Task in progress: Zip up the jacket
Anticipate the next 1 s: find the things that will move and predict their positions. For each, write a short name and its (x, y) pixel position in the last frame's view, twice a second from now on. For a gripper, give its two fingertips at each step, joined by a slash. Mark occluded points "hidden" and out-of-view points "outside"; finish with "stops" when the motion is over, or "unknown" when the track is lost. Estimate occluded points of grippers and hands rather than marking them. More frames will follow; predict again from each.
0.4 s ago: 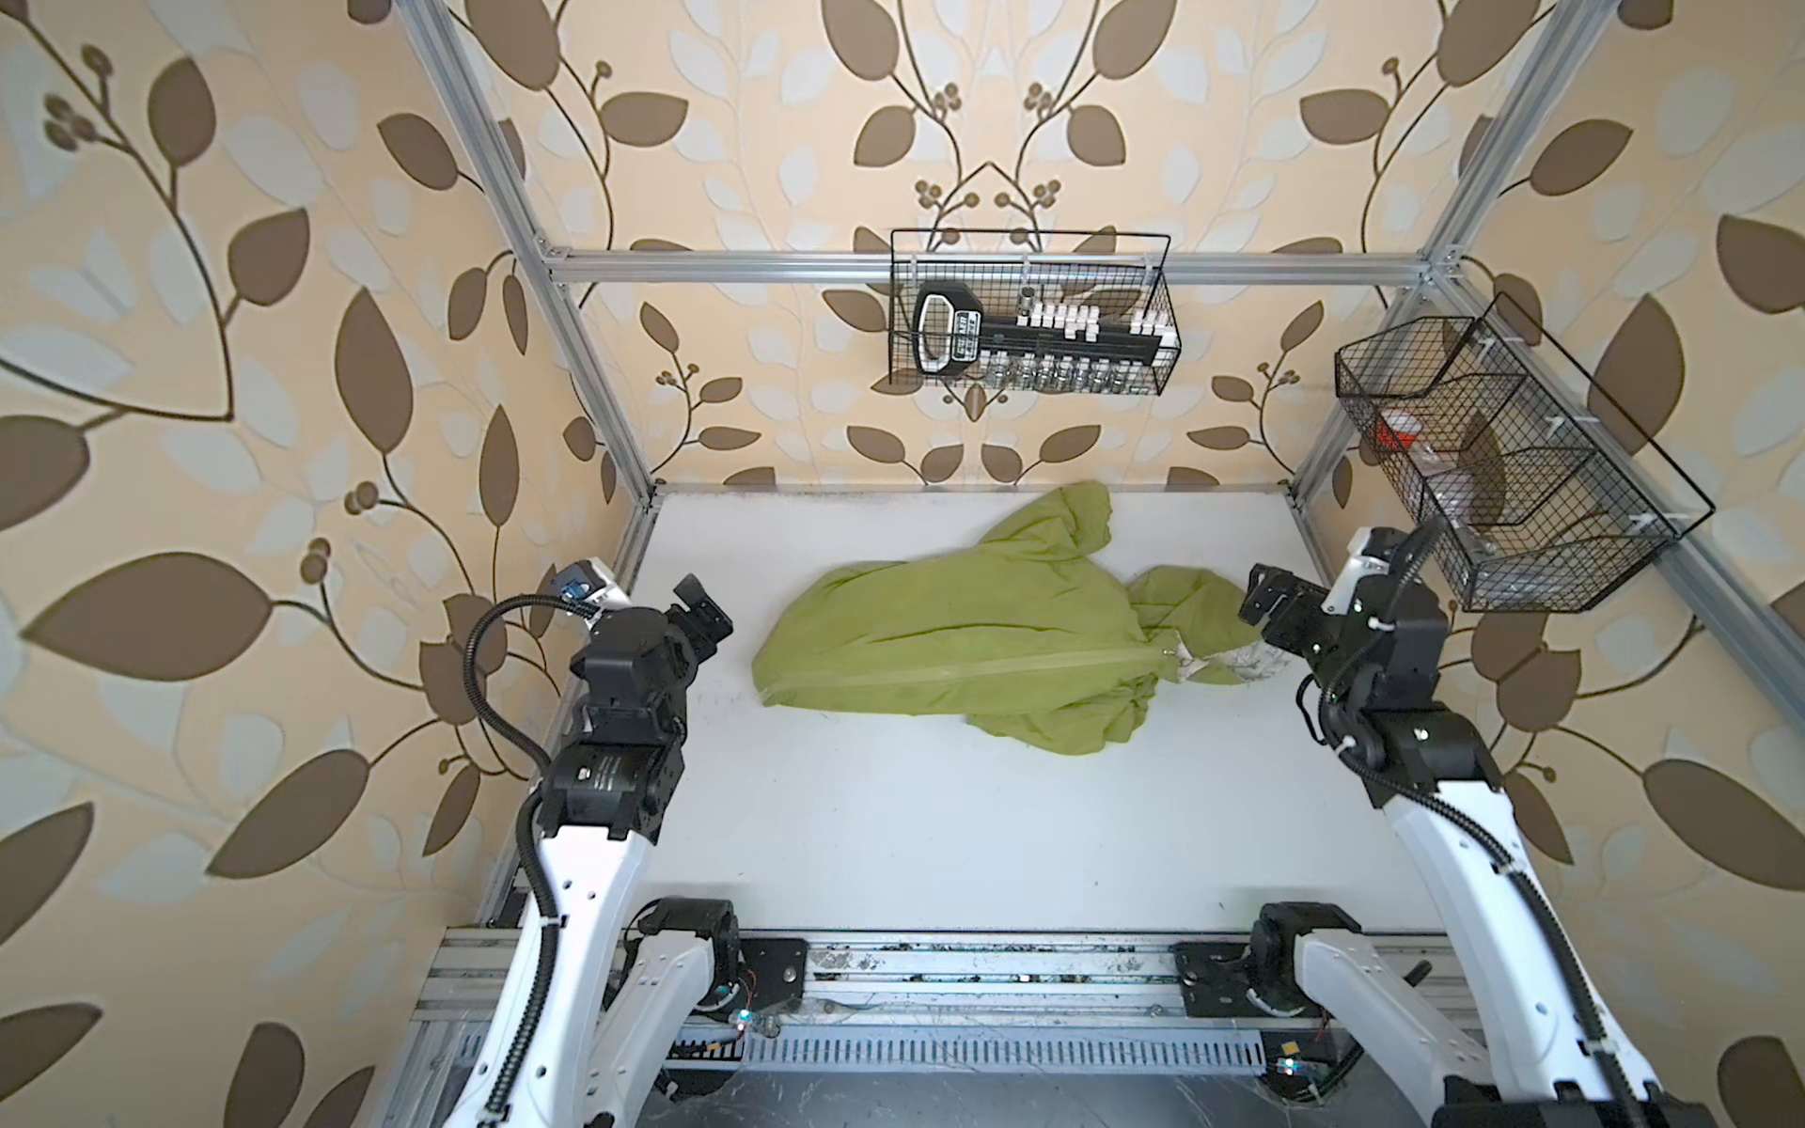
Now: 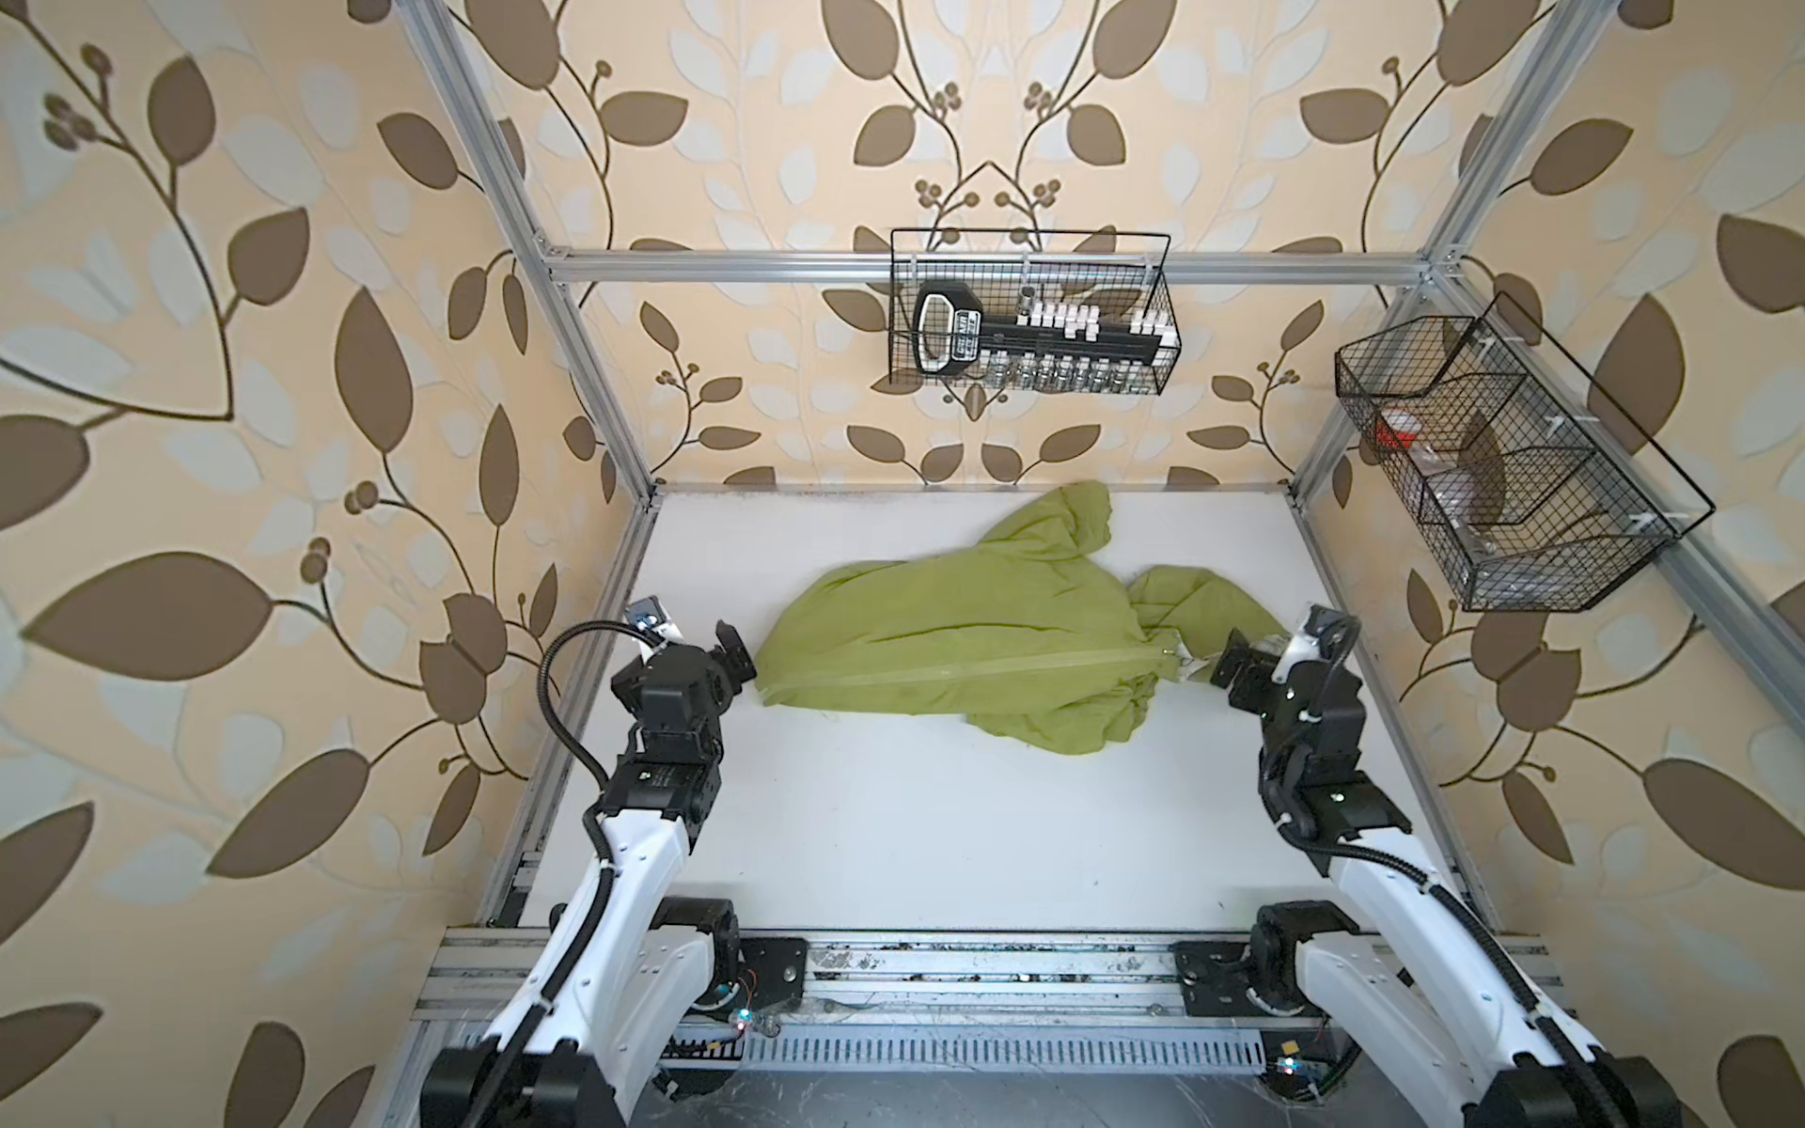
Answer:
robot's left gripper: (646, 656)/(721, 625) (671, 695)/(742, 671) (703, 678)/(772, 665)
robot's right gripper: (1235, 632)/(1315, 655) (1191, 668)/(1270, 679) (1196, 660)/(1274, 670)

